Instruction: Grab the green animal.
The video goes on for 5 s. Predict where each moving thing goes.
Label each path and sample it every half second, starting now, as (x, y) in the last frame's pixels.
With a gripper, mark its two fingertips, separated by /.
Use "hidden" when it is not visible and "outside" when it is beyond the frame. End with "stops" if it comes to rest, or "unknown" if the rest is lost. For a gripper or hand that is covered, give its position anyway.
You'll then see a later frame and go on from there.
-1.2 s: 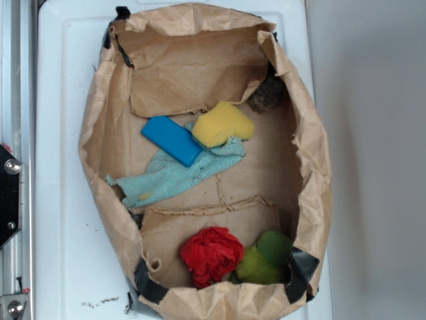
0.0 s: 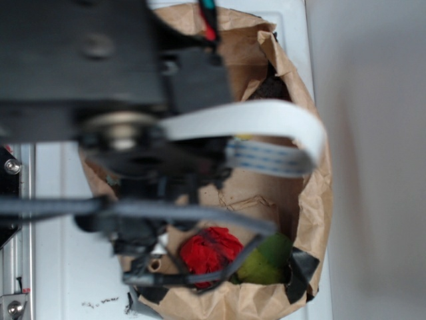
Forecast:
black robot gripper: (156, 200)/(183, 137) (220, 207)/(246, 143) (230, 207)/(256, 143) (230, 208)/(256, 145) (231, 219)/(257, 161) (230, 238)/(259, 186) (235, 254)/(265, 207) (237, 257)/(268, 210) (240, 263)/(268, 217) (247, 274)/(270, 227) (252, 280)/(269, 231)

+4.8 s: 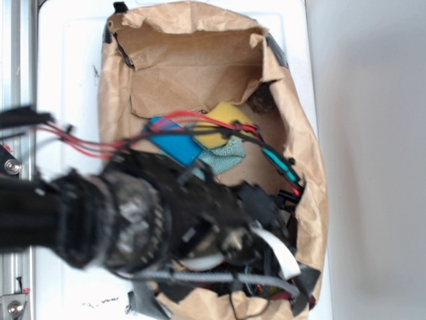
green plush animal: (264, 268) hidden hidden (266, 265) (266, 265) (273, 263) hidden hidden hidden (264, 221) (258, 212)
black robot gripper: (252, 279)/(272, 230) (252, 281)/(266, 232) (253, 283)/(261, 233) (239, 281)/(248, 231) (238, 280)/(248, 228) (257, 281)/(266, 232) (268, 279)/(273, 233) (268, 274)/(273, 243) (268, 265)/(272, 247) (252, 243)/(256, 222) (242, 235)/(246, 210)

